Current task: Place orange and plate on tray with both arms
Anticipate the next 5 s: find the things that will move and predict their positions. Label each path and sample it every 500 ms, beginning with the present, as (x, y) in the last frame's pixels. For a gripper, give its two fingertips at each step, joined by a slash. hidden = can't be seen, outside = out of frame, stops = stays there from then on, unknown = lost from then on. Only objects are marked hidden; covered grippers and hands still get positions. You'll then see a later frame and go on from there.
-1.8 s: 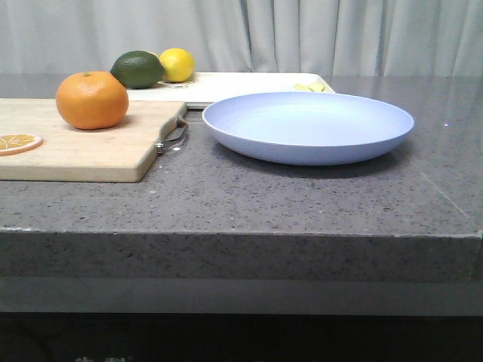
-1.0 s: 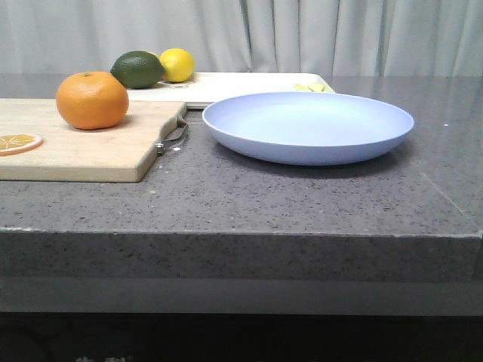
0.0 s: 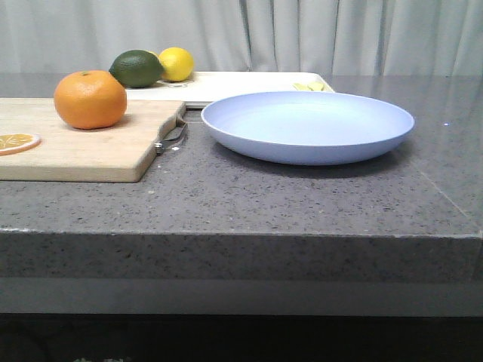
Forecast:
orange: (92, 100) (92, 100) (92, 100) (92, 100) (92, 100) (92, 100) (92, 100) (108, 101) (182, 105) (255, 109) (299, 111)
robot's left gripper: outside outside outside outside (87, 100)/(143, 104) (131, 127)/(179, 133) (135, 158)/(183, 162) (137, 167)/(178, 170) (263, 88)/(308, 89) (341, 165)/(396, 175) (340, 112)/(397, 119)

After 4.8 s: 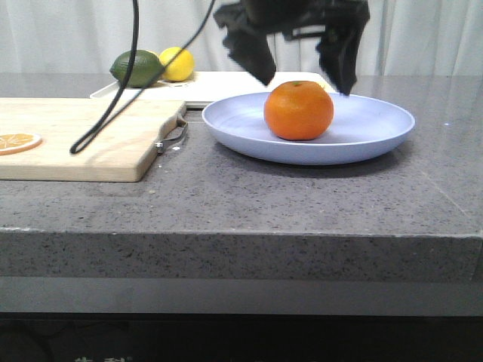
orange: (299, 111) (299, 111) (299, 111) (299, 111) (299, 111) (299, 111) (299, 111) (295, 111) (277, 86) (246, 39) (225, 31)
light blue plate: (309, 127) (309, 127) (309, 127) (309, 127) (309, 127) (309, 127) (309, 127) (305, 128) (288, 103) (254, 53) (228, 42)
robot's left gripper: (340, 140)/(405, 151) (353, 106)/(357, 106) (294, 62)/(294, 62) (14, 81)/(14, 81) outside outside stops
robot's right gripper: outside outside outside outside outside outside (381, 82)/(419, 88) (388, 113)/(401, 114) (385, 93)/(389, 94) (331, 24)/(334, 26) (295, 49)/(297, 51)

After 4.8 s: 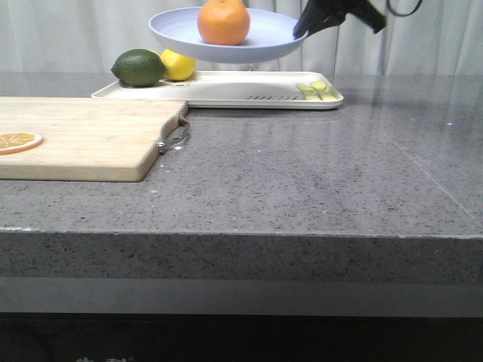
orange: (223, 23) (228, 42) (232, 62) (235, 78) stops
light blue plate: (229, 35) (228, 51) (227, 68) (226, 81) stops
robot's right gripper: (303, 27)/(306, 29) (294, 71)/(296, 73) (292, 63)/(300, 69) (329, 15)/(343, 21) outside outside stops

